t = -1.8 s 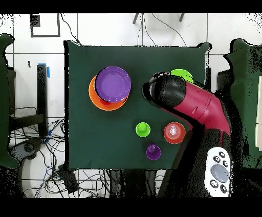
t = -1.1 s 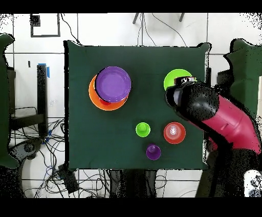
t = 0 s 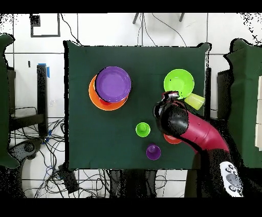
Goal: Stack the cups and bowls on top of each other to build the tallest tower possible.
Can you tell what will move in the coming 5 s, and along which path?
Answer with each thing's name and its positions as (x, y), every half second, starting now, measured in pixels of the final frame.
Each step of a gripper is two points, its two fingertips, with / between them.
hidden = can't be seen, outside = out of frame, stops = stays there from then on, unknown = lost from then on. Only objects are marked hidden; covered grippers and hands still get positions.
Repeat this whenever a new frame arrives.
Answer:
gripper: (173, 93)/(174, 101) (166, 94)/(168, 102) (163, 96)/(165, 104) (161, 102)/(162, 109) (163, 104)/(165, 112) (171, 107)/(173, 115) (172, 110)/(173, 118) (168, 112)/(169, 120) (164, 114)/(166, 121) (162, 116)/(164, 123) (164, 117)/(166, 124)

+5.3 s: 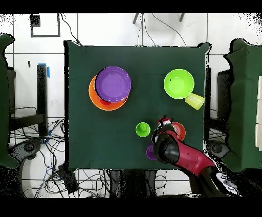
gripper: (167, 116)/(169, 123) (165, 116)/(167, 123) (163, 117)/(165, 124) (164, 120)/(166, 127) (165, 123)/(168, 129) (165, 123)/(167, 129) (163, 124)/(165, 130) (163, 124)/(166, 131) (165, 125)/(167, 132) (165, 126)/(167, 132) (161, 126)/(165, 132)

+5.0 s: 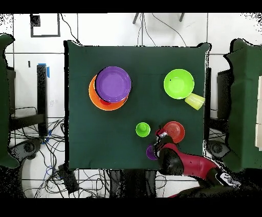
small red bowl: (174, 132) (173, 133) (175, 134) (176, 134) (179, 130) (182, 123) (179, 114) (168, 102) (150, 86) (145, 76) hidden
gripper: (161, 126)/(165, 132) (160, 126)/(164, 131) (163, 127)/(165, 130) (167, 126)/(167, 127) (171, 123)/(171, 123) (182, 115)/(182, 115) (184, 104)/(184, 104) (164, 89)/(164, 89) (144, 74)/(144, 74) (140, 60)/(140, 60) (139, 56)/(139, 56)

